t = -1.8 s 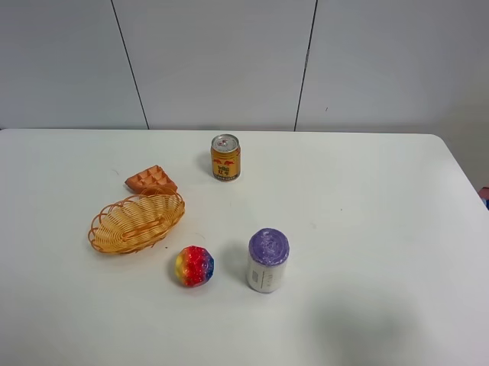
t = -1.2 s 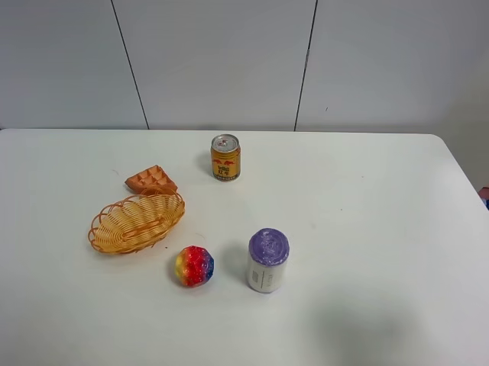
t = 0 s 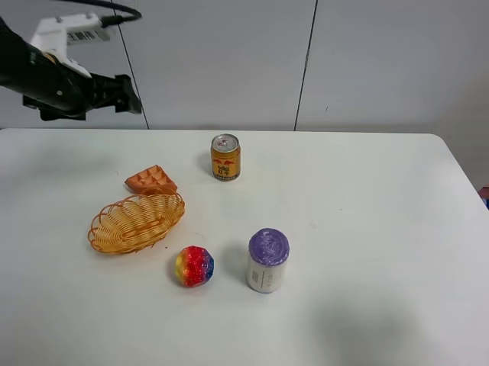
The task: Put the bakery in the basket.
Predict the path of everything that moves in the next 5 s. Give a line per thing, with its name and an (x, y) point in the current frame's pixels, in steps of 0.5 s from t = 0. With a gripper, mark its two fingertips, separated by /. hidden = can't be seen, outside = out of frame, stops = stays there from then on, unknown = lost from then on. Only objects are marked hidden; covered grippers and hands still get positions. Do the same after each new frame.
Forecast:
brown waffle wedge: (151, 181) (151, 181) (151, 181) (151, 181) (151, 182) (149, 183) (148, 183) (148, 183) (148, 183) (147, 184) (145, 172)
black robot gripper: (84, 120)/(140, 113) (112, 143)/(162, 139) (129, 162)/(176, 160) (131, 173)/(176, 172) (134, 182)/(175, 182) (139, 181)/(170, 182) (139, 181)/(170, 182) (139, 181)/(170, 182) (138, 182)/(170, 183) (137, 183)/(170, 184) (137, 168)/(166, 169)

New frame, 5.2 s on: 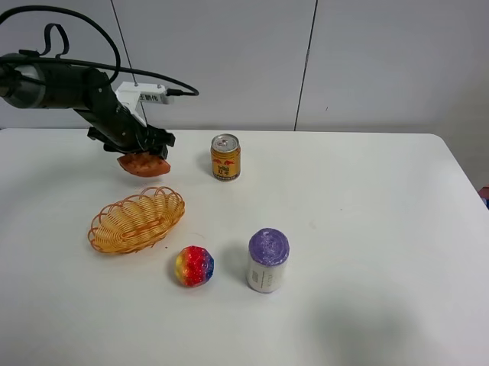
brown waffle wedge: (144, 163) (136, 148) (126, 188) (128, 210) (134, 212) stops
black robot gripper: (135, 158)/(165, 159) (126, 141)/(159, 143) (115, 182)/(150, 184) (115, 203)/(151, 203) (113, 200)/(158, 198) (112, 188)/(160, 183) outside outside outside outside outside

